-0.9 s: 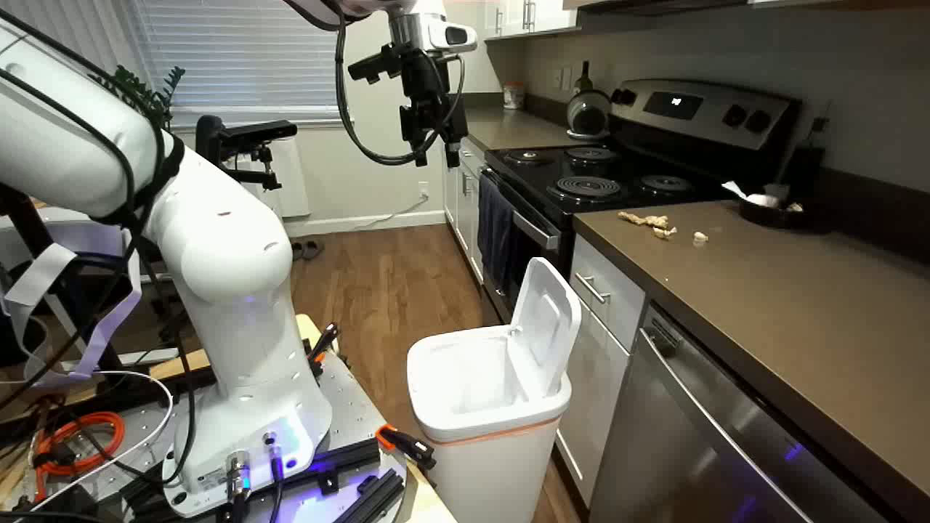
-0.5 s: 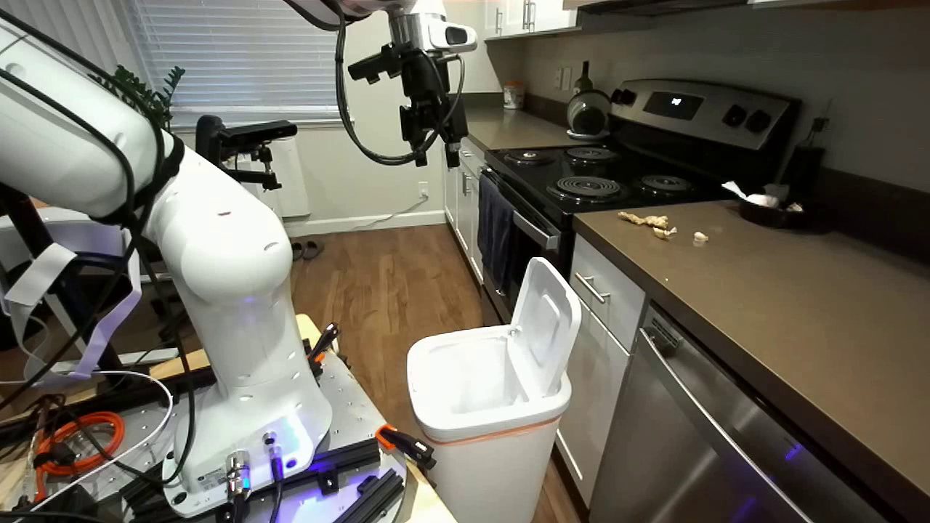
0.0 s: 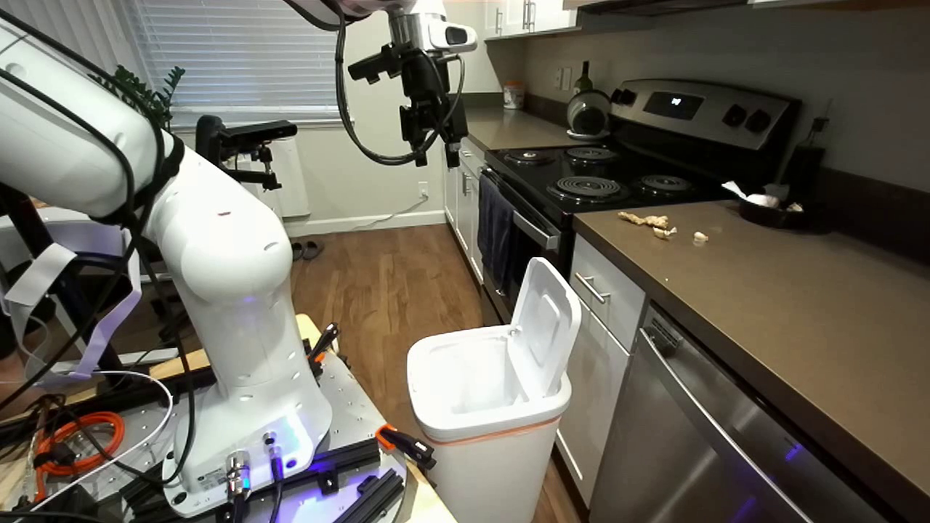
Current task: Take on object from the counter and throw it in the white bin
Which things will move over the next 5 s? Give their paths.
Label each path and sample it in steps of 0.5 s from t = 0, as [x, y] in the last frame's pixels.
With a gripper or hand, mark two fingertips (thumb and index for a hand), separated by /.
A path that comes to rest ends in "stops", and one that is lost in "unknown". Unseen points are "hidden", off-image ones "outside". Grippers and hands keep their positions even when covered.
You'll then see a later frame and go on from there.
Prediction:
human hand holding controller: outside outside outside [12, 131]/[36, 145] outside [4, 120]/[23, 132] [41, 137]/[67, 153] [64, 158]/[87, 174] [87, 179]/[108, 195] [69, 186]/[85, 204] [21, 105]/[47, 118]
gripper: [453, 167]/[424, 167] [471, 142]/[440, 145] [533, 88]/[497, 100] [598, 60]/[556, 77] [622, 72]/[578, 86] [629, 83]/[588, 95] [644, 118]/[604, 124] [662, 128]/[623, 129] [687, 146]/[648, 145] [699, 166]/[661, 164] [693, 179]/[656, 175]

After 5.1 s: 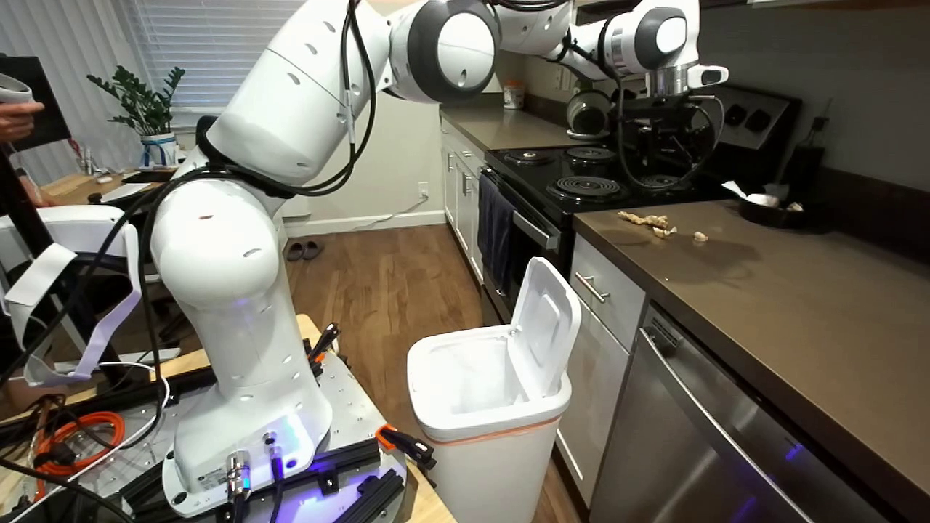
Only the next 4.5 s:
small beige food scrap: [663, 232] [663, 232] [663, 232] [662, 232] [657, 232] [652, 231] [634, 226] [603, 226] [564, 228] [525, 231]
human hand holding controller: [15, 93]/[42, 106] [18, 108]/[45, 121] [21, 122]/[47, 136] [22, 133]/[48, 147] [13, 127]/[41, 143] [6, 122]/[29, 138] outside outside outside outside
gripper: [691, 180]/[654, 176] [686, 210]/[651, 204] [681, 232]/[661, 226] [680, 239]/[654, 230] [666, 238]/[653, 233] [659, 237]/[654, 235] [643, 235]/[638, 233] [614, 223]/[609, 221] [579, 228]/[575, 225] [532, 236]/[529, 234]

